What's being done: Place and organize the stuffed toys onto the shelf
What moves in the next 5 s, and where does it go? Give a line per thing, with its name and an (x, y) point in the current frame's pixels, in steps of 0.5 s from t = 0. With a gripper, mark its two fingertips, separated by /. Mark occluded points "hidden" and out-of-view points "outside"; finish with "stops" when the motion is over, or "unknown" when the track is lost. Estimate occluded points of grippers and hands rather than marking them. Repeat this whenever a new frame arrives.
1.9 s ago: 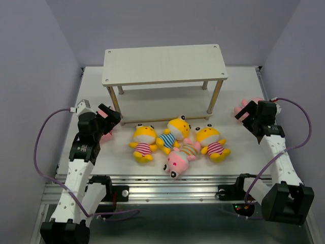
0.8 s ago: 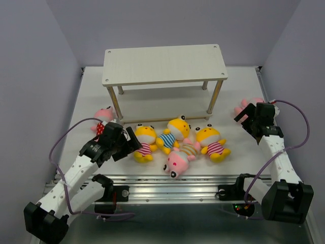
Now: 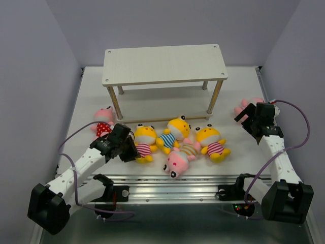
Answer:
yellow plush with red-striped shirt: (145, 143) (144, 141) (143, 130) (143, 112) (146, 105) (151, 100) (148, 101) (145, 101) stops
robot's left gripper: (136, 158)/(140, 156) (138, 153)/(138, 153) (140, 134)/(140, 134) (145, 117)/(145, 117) (148, 111)/(148, 111) (152, 107)/(152, 107) (149, 109)/(149, 109) (145, 111)/(145, 111) (141, 113)/(145, 111) (137, 115)/(144, 111) (132, 117)/(145, 111)

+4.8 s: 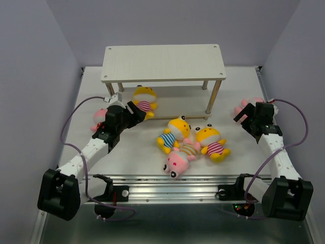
yellow plush with blue-striped shirt: (173, 135) (173, 135) (173, 135) (174, 135) (175, 134) (175, 129) (175, 118) (176, 109) (176, 104) (173, 102) (172, 101)
robot's left gripper: (135, 117)/(145, 112) (133, 123)/(145, 118) (150, 144)/(164, 142) (154, 140)/(165, 138) (162, 139)/(163, 139) (163, 131)/(163, 131) (166, 122)/(166, 122) (171, 110)/(171, 110) (171, 110)/(171, 110) (166, 109)/(166, 109) (165, 110)/(165, 110)
robot's right gripper: (237, 119)/(251, 130) (237, 120)/(251, 131) (234, 124)/(248, 135) (233, 125)/(247, 136) (230, 129)/(244, 139) (230, 127)/(244, 137) (230, 125)/(244, 135) (230, 123)/(243, 133) stops

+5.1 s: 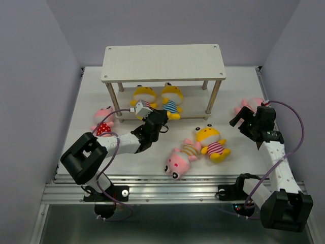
yellow plush with red-striped shirt: (212, 143) (212, 143) (212, 143) (212, 143) (212, 143) (212, 143) (213, 141) (212, 133) (205, 118) (195, 106) (192, 97)
robot's left gripper: (165, 110)/(165, 110) (164, 112)/(167, 108) (160, 115)/(170, 106) (161, 120)/(173, 112) (154, 135)/(168, 130) (145, 137)/(158, 131) (141, 138)/(154, 131) (136, 139)/(147, 132) (133, 139)/(145, 131) (133, 139)/(144, 131) (131, 140)/(141, 133)
robot's right gripper: (230, 122)/(244, 131) (230, 122)/(244, 131) (230, 122)/(244, 132) (228, 131)/(243, 140) (222, 143)/(237, 151) (218, 148)/(230, 155) (222, 153)/(222, 153) (220, 137)/(220, 137) (214, 123)/(214, 123) (205, 111)/(205, 111) (195, 103)/(195, 103)

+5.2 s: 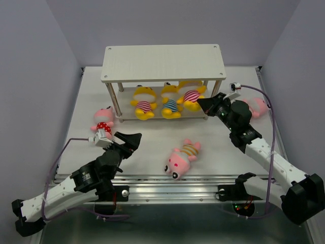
yellow plush with red-striped shirt: (191, 94) (194, 97) (194, 100) stops
robot's left gripper: (130, 141)/(140, 133) (130, 142)/(140, 134) (130, 142)/(139, 134) (129, 143)/(139, 134) (130, 143)/(139, 135) (130, 143)/(140, 135) (129, 143)/(139, 134) (129, 144)/(139, 135) (126, 146)/(136, 136) (120, 149)/(132, 136) (103, 143)/(114, 129)
robot's right gripper: (199, 99)/(199, 99) (200, 100)/(200, 100) (199, 107)/(199, 107) (200, 110)/(200, 110) (198, 111)/(203, 117) (201, 106)/(211, 116) (190, 108)/(202, 112) (191, 107)/(205, 111) (190, 106)/(203, 108) (193, 114)/(206, 114) (195, 122)/(209, 122)

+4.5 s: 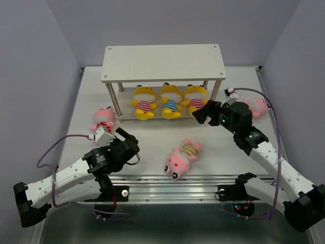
pink plush with red polka-dot shirt: (104, 124) (104, 124) (104, 124) (103, 124) (72, 88) (102, 72) (129, 57) (135, 55) (140, 55) stops
robot's left gripper: (120, 149)/(133, 136) (103, 143)/(115, 129) (99, 140)/(108, 128) (98, 132)/(98, 132) (75, 103)/(75, 103) (94, 74)/(94, 74) (127, 70)/(127, 70) (133, 68)/(133, 68) (132, 68)/(138, 62) (133, 71)/(148, 58) (127, 73)/(143, 61)
robot's right gripper: (192, 113)/(205, 113) (195, 122)/(209, 122) (195, 123)/(209, 122) (196, 121)/(211, 121) (198, 119)/(213, 119) (200, 117)/(215, 118) (202, 117)/(217, 118) stops

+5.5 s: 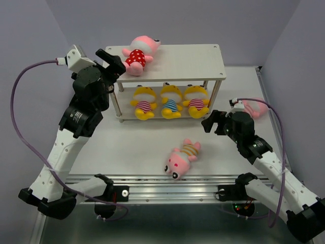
robot's left gripper: (102, 70)/(118, 57) (114, 65)/(125, 59) (118, 64)/(122, 62) (120, 65)/(122, 63) (122, 68)/(122, 68) (125, 71)/(125, 70) (122, 72)/(123, 70) (119, 76)/(129, 60) (122, 103)/(134, 93) (130, 140)/(141, 134) (127, 142)/(138, 134)
robot's right gripper: (202, 121)/(218, 122) (202, 121)/(217, 121) (202, 121)/(217, 121) (202, 121)/(217, 121) (202, 121)/(217, 121) (203, 120)/(218, 121) (203, 120)/(219, 120) (203, 120)/(219, 120) (188, 136)/(202, 130) (183, 143)/(195, 133) (185, 142)/(185, 142)

